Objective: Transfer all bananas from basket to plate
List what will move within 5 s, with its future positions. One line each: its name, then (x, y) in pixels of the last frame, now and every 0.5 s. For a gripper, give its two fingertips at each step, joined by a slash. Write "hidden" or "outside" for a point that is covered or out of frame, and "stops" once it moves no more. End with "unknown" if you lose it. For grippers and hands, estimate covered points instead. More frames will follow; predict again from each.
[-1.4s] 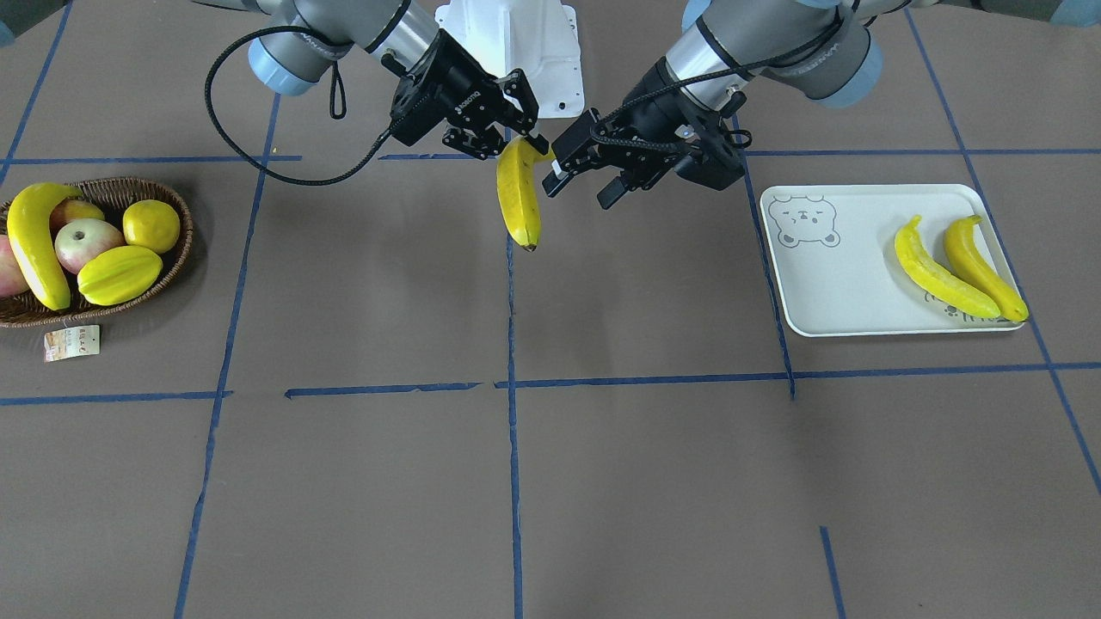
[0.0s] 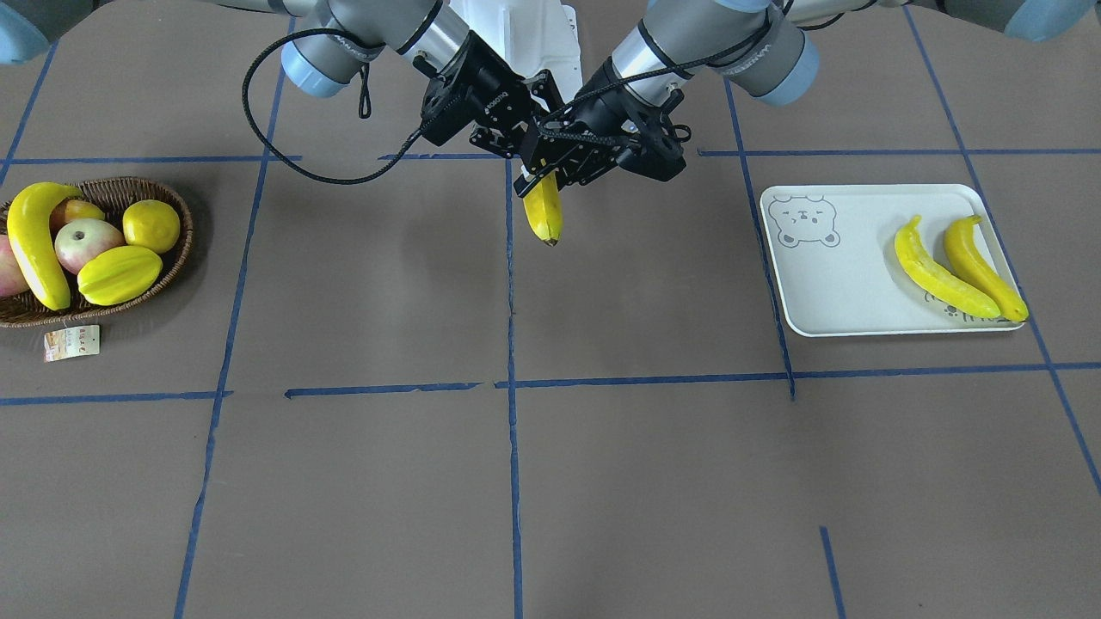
darker yellow banana: (542, 194) (576, 209) (609, 223) (643, 238) (739, 244) (840, 248) (901, 262) (908, 280) stops
robot's left gripper: (538, 197)/(517, 192) (540, 199)/(523, 196) (554, 209)/(537, 206) (632, 251)/(616, 254) (728, 244)/(712, 253) (852, 245)/(838, 257) (906, 279)/(898, 293) (919, 301)/(912, 313) (922, 282)/(914, 297) (906, 240)/(880, 266) (835, 222)/(799, 232)
robot's right gripper: (572, 151)/(552, 164) (577, 144)/(545, 165) (571, 125)/(523, 159) (492, 146)/(442, 171) (401, 192)/(344, 205) (298, 190)/(229, 202) (174, 191)/(100, 209) (144, 189)/(69, 208) (143, 189)/(67, 208) (114, 181)/(36, 200) (52, 161)/outside

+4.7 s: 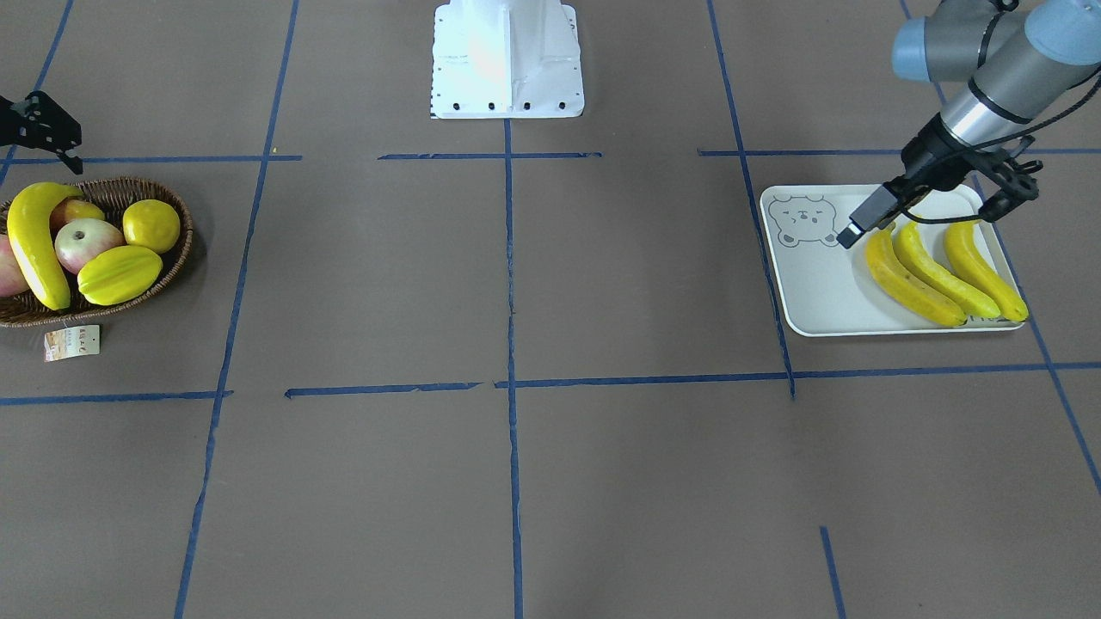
bright yellow banana: (36, 242) (36, 242) (36, 242) (36, 242) (36, 242) (41, 243) (47, 244) (112, 248) (184, 252) (257, 255) (334, 241)
robot's left gripper: (878, 228)/(847, 246) (816, 223)/(777, 231) (800, 223)/(761, 230) (795, 224)/(756, 230) (788, 227)/(748, 234) (789, 228)/(748, 236) (788, 228)/(748, 236) (771, 230)/(729, 234) (727, 226)/(684, 224) (699, 220)/(655, 218) (647, 207)/(604, 207)
robot's right gripper: (78, 170)/outside (49, 172)/outside (61, 195)/outside (70, 200)/(7, 207) (74, 204)/(26, 210) (76, 207)/(42, 212) (69, 204)/(42, 208) (48, 207)/(19, 212) (97, 218)/(68, 225) (246, 214)/(218, 220) (421, 201)/(393, 207)

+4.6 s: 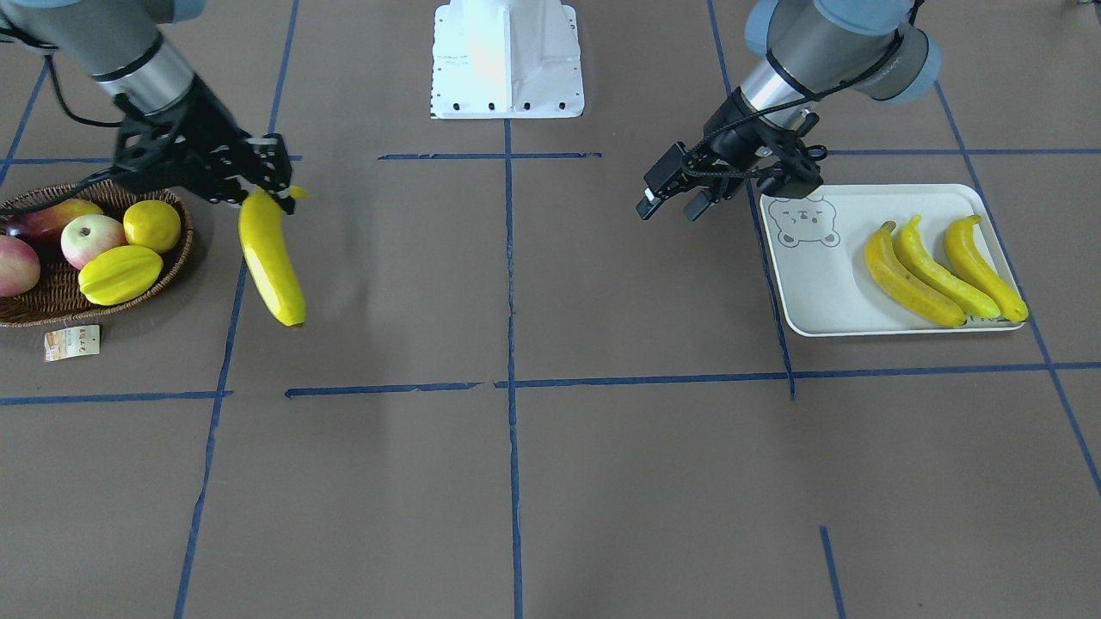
bright yellow banana: (270, 256) (348, 238) (426, 219) (504, 201) (514, 194) (519, 187) (524, 182) (529, 184) (533, 185) (593, 212) (690, 232)
robot's left gripper: (690, 218)/(647, 216) (637, 204)/(594, 204) (584, 205)/(542, 212) (561, 204)/(524, 221) (545, 202)/(508, 221) (541, 203)/(506, 220) (535, 206)/(506, 220) (525, 211)/(510, 219) (532, 216)/(518, 224) (601, 250)/(589, 261) (703, 273)/(689, 285)
robot's right gripper: (284, 211)/(256, 217) (442, 199)/(414, 204) (496, 178)/(468, 185) (526, 161)/(500, 169) (535, 151)/(508, 160) (538, 146)/(512, 155) (539, 144)/(514, 153) (543, 137)/(512, 149) (540, 114)/(481, 137) (453, 133)/(394, 150) (346, 177)/(280, 186)

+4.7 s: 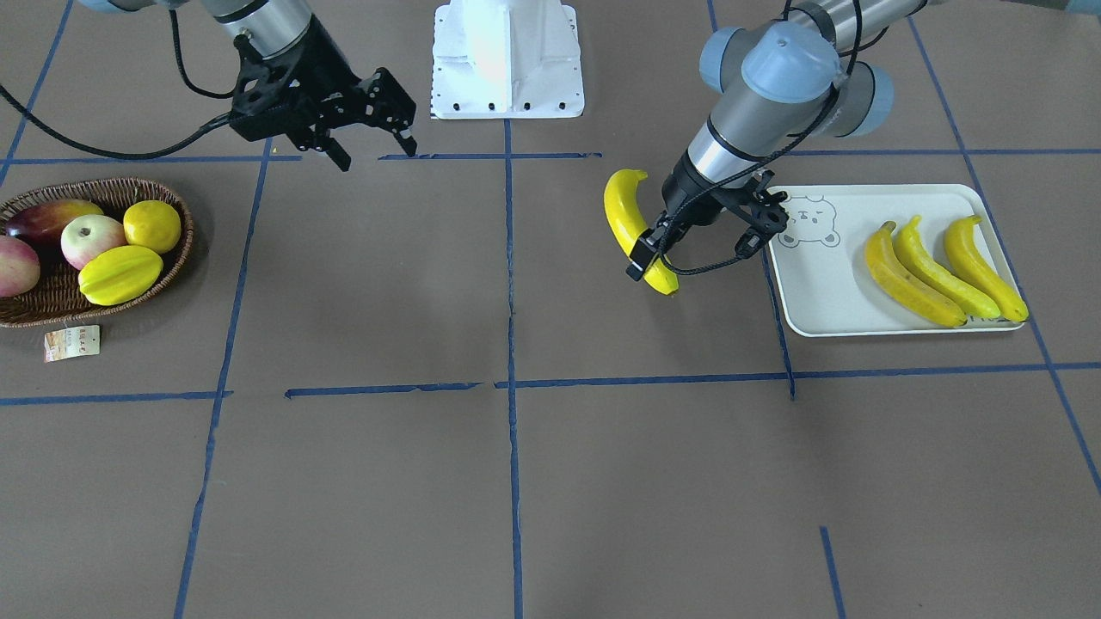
bright yellow banana: (635, 230) (738, 233) (842, 237) (867, 256) (869, 277) stops
robot's left gripper: (648, 265)/(635, 276) (760, 270)/(746, 283) (862, 263)/(848, 276) (886, 284)/(873, 297) (894, 292)/(875, 309) (964, 267)/(918, 285) (1056, 244)/(997, 243) outside/(1087, 200) outside outside outside
robot's right gripper: (403, 157)/(342, 170) (296, 189)/(225, 198) (112, 204)/(27, 222) outside outside outside outside outside stops

